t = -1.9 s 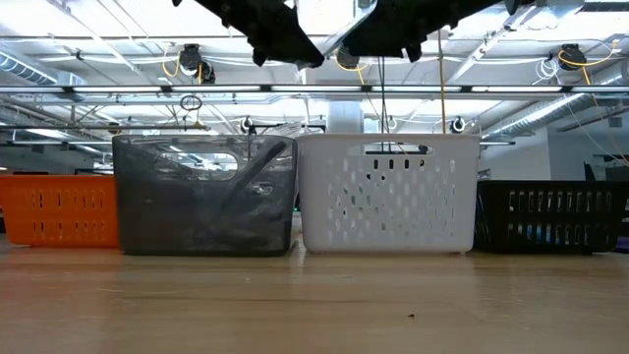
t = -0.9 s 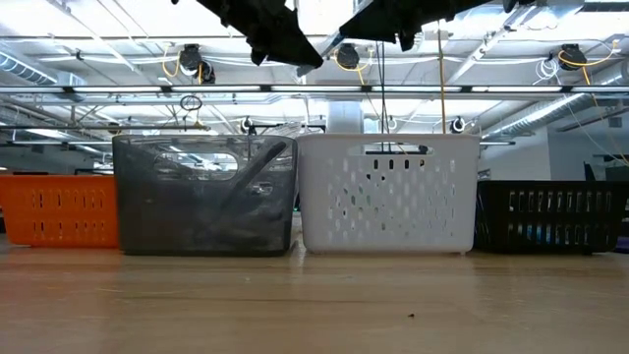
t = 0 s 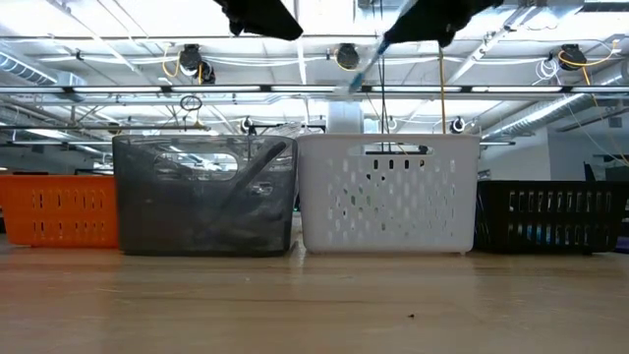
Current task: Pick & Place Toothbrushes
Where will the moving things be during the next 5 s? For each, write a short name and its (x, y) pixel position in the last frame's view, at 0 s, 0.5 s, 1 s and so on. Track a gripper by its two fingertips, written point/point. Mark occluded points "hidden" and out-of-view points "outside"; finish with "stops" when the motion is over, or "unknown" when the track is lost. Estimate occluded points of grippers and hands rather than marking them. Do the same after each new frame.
wrapped blue toothbrush: (381, 47) (461, 61) (500, 92) (540, 124) (511, 136) hidden hidden hidden hidden hidden hidden
robot's left gripper: (298, 38)/(301, 33) (293, 48)/(297, 43) (293, 48)/(297, 43) (291, 52)/(294, 47) (291, 52)/(294, 48) (283, 64)/(287, 63) (286, 135)/(288, 136) (278, 184)/(278, 187) (276, 203)/(276, 206) (273, 217)/(273, 220) (267, 224)/(267, 224)
robot's right gripper: (386, 38)/(386, 39) (459, 60)/(459, 61) (521, 97)/(521, 99) (534, 116)/(533, 118) (526, 120)/(521, 130) (519, 116)/(508, 133) (445, 88)/(438, 105) (421, 77)/(415, 91) (414, 70)/(408, 84) (409, 64)/(403, 79) (409, 65)/(403, 79)

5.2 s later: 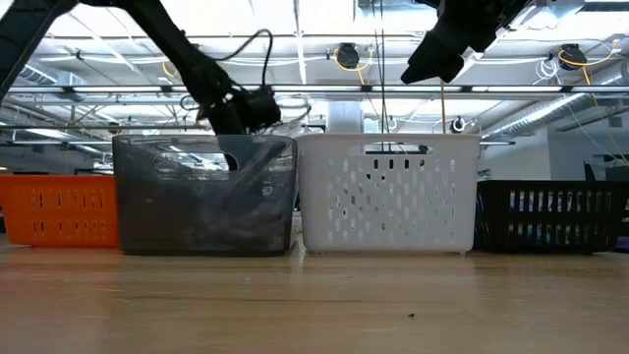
wrapped orange toothbrush: hidden hidden hidden hidden hidden (355, 89) (365, 65) (365, 58) (365, 57) (363, 64) (344, 56)
robot's left gripper: (266, 211)/(266, 211) (278, 194)/(279, 198) (276, 212)/(277, 218) (272, 219)/(272, 219) (290, 180)/(290, 181) (324, 117)/(324, 117) (336, 104)/(336, 104) (340, 99)/(340, 98) (342, 97)/(342, 97) (323, 96)/(322, 91) (289, 91)/(283, 86)
robot's right gripper: (409, 65)/(403, 79) (409, 65)/(403, 79) (409, 65)/(403, 79) (409, 65)/(403, 79) (391, 90)/(390, 101) (372, 90)/(377, 99) (374, 58)/(377, 68) (374, 43)/(375, 50) (377, 32)/(377, 33) (376, 42)/(376, 43) (350, 22)/(350, 22)

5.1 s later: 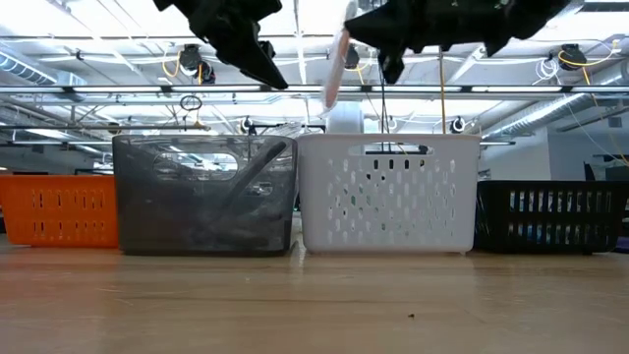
wrapped orange toothbrush: (339, 54) (299, 60) (298, 57) (286, 70) (225, 85) (155, 117) (135, 145) hidden hidden hidden hidden
robot's left gripper: (285, 88)/(278, 83) (289, 71)/(281, 62) (311, 53)/(306, 40) (310, 72)/(309, 71) (228, 85)/(228, 85) (169, 136)/(169, 136) (137, 175)/(137, 175) (138, 187)/(141, 184) (143, 187)/(151, 179) (187, 165)/(195, 158) (196, 163)/(203, 156)
robot's right gripper: (344, 26)/(344, 26) (308, 31)/(308, 31) (307, 27)/(307, 27) (309, 35)/(308, 41) (316, 48)/(313, 63) (317, 52)/(314, 66) (319, 61)/(316, 74) (336, 124)/(338, 130) (363, 163)/(367, 166) (371, 211)/(375, 210) (372, 213)/(375, 210)

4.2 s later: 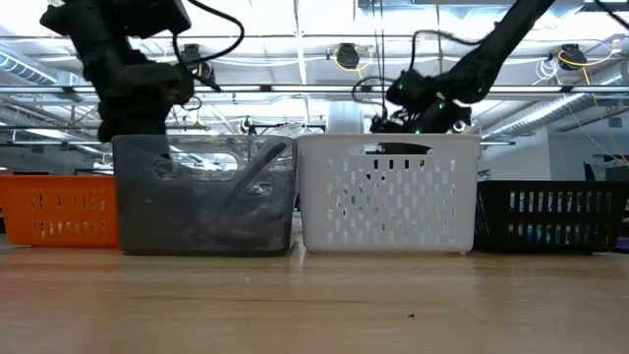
wrapped dark gray toothbrush: hidden hidden hidden hidden hidden (321, 95) (311, 47) (309, 27) (305, 26) (283, 40) (232, 71)
robot's left gripper: (161, 177)/(169, 171) (193, 164)/(200, 157) (197, 162)/(203, 156) (197, 162)/(204, 156) (206, 157)/(212, 150) (261, 98)/(268, 89) (281, 41)/(287, 28) (286, 7)/outside outside outside (238, 37)/(237, 36)
robot's right gripper: (368, 188)/(371, 189) (373, 220)/(376, 218) (373, 210)/(376, 207) (378, 223)/(379, 221) (371, 203)/(371, 203) (350, 129)/(350, 129) (327, 63)/(327, 63) (319, 45)/(319, 45) (316, 51)/(316, 51) (323, 68)/(324, 72) (329, 85)/(331, 90)

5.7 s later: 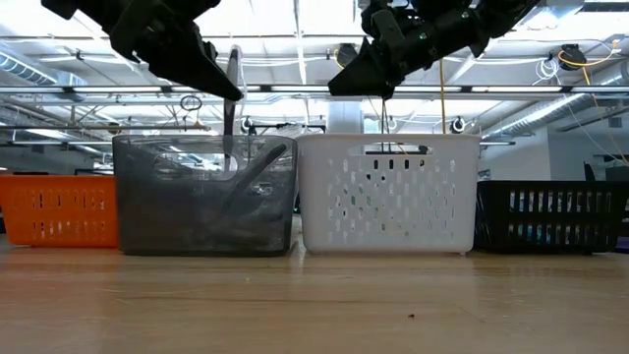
wrapped dark gray toothbrush: (231, 112) hidden hidden (262, 152) stops
robot's left gripper: (242, 98)/(238, 96) (237, 94)/(225, 83) (247, 112)/(248, 116) (244, 164)/(246, 166) (270, 190)/(271, 192) (271, 221)/(271, 224) (268, 226)/(267, 227) (264, 177)/(264, 177) (267, 113)/(267, 113) (287, 87)/(287, 87) (290, 81)/(290, 81)
robot's right gripper: (330, 86)/(332, 91) (331, 89)/(333, 94) (332, 91)/(334, 95) (332, 91)/(334, 95) (335, 95)/(336, 99) (338, 101)/(339, 105) (338, 101)/(339, 105) (339, 102)/(340, 106) (334, 94)/(336, 99) (326, 70)/(329, 77) (323, 54)/(325, 61)

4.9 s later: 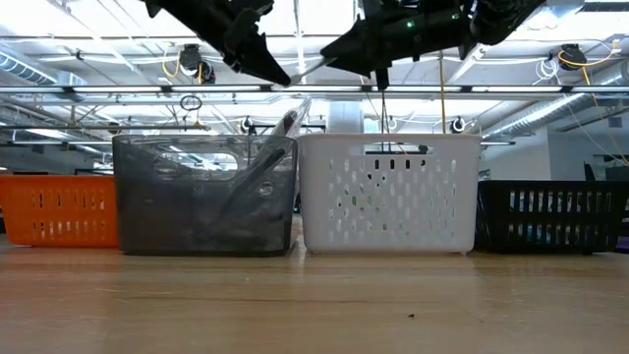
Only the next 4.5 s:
wrapped green toothbrush: (328, 60) (327, 53) (344, 77) (386, 65) (406, 84) hidden hidden hidden hidden hidden
robot's left gripper: (290, 82)/(290, 82) (289, 82)/(290, 81) (283, 90)/(284, 88) (275, 98)/(276, 97) (275, 98)/(276, 97) (275, 99)/(276, 97) (272, 107)/(274, 107) (276, 165)/(273, 168) (275, 207)/(270, 211) (278, 208)/(272, 211)
robot's right gripper: (323, 53)/(326, 61) (323, 57)/(323, 57) (337, 78)/(337, 78) (377, 84)/(376, 84) (392, 108)/(391, 108) (396, 127)/(390, 126) (381, 88)/(374, 91) (375, 83)/(370, 86) stops

